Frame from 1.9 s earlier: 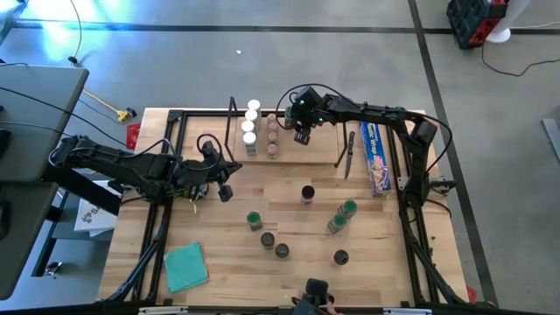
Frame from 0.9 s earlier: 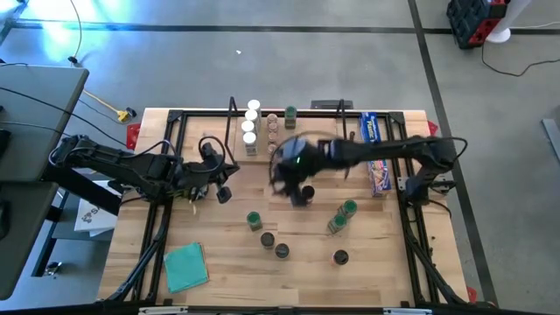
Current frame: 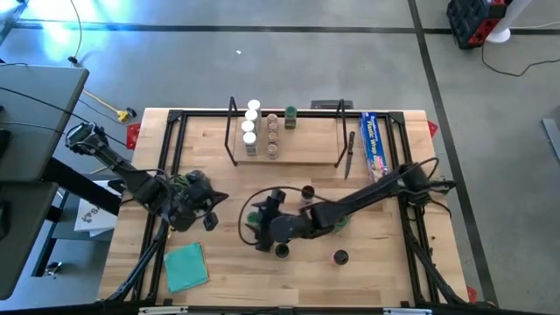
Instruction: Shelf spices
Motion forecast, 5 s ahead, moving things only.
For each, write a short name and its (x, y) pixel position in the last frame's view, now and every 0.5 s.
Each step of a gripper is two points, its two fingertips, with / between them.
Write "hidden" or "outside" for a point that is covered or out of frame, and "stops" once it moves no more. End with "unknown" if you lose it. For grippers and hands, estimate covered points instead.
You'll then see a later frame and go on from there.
green-capped spice jar: (255, 220) hidden hidden (268, 205) (271, 191) (274, 183) hidden hidden hidden hidden hidden
robot's right gripper: (245, 223)/(251, 205) (251, 219)/(256, 202) (269, 213)/(273, 196) (269, 216)/(271, 199) (264, 215)/(265, 201) (272, 202)/(272, 190) (283, 148)/(284, 137) (289, 140)/(290, 130) (287, 137)/(288, 125) (288, 134)/(289, 122) (286, 127)/(288, 121)

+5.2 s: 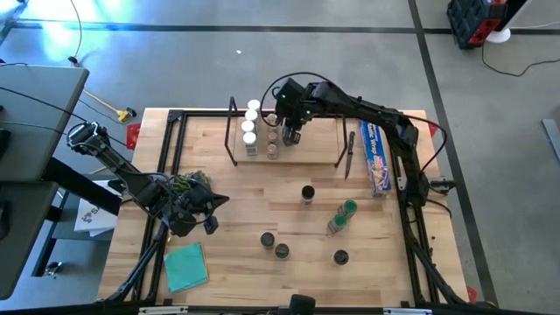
robot's right gripper: (287, 125)/(287, 125) (288, 127)/(288, 127) (289, 124)/(289, 124) (288, 127)/(288, 127) (292, 126)/(292, 126) (288, 123)/(288, 123) (287, 121)/(287, 121) (279, 125)/(279, 125) (282, 122)/(282, 122) (294, 135)/(294, 135) (307, 133)/(307, 133)

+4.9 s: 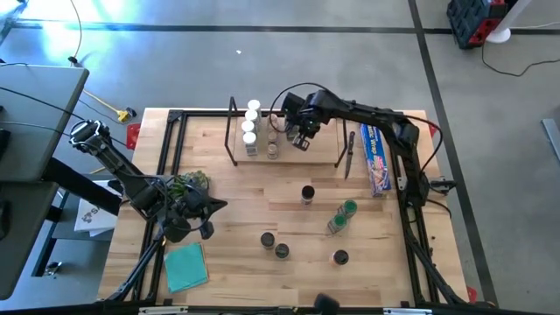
robot's right gripper: (306, 133)/(306, 133) (302, 134)/(302, 134) (299, 135)/(299, 135) (299, 134)/(299, 134) (299, 133)/(299, 133) (294, 143)/(294, 143) (291, 143)/(291, 143) (288, 138)/(288, 138) (287, 137)/(287, 137) (293, 140)/(293, 140) (292, 136)/(292, 136)

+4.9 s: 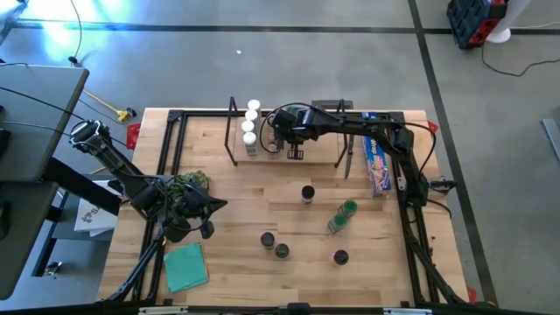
robot's right gripper: (291, 136)/(291, 136) (290, 135)/(290, 135) (292, 143)/(292, 143) (301, 138)/(301, 138) (328, 199)/(328, 199) (334, 242)/(339, 233) (335, 231)/(349, 216) (330, 232)/(344, 219) (333, 233)/(340, 224) (306, 217)/(310, 206) (297, 163)/(298, 152)

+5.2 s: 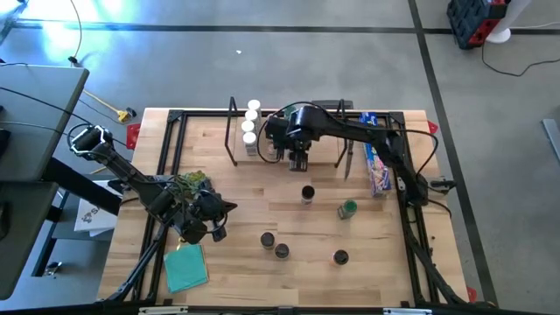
robot's right gripper: (297, 156)/(298, 146) (295, 155)/(295, 145) (295, 150)/(294, 138) (295, 148)/(294, 134) (296, 144)/(296, 129) (292, 139)/(293, 125) (289, 140)/(288, 126) (300, 153)/(300, 142) (305, 142)/(305, 142) (296, 139)/(297, 139) (303, 137)/(303, 137)

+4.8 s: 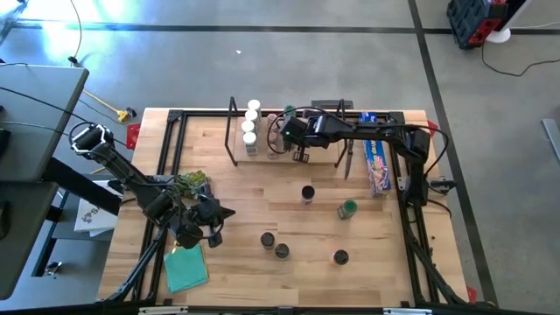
robot's right gripper: (299, 136)/(299, 136) (295, 160)/(295, 160) (290, 148)/(290, 147) (294, 146)/(294, 146) (311, 154)/(311, 154) (349, 202)/(349, 201) (352, 210)/(362, 197) (343, 215)/(355, 204) (345, 214)/(350, 206) (350, 220)/(343, 205) (345, 219)/(353, 205)

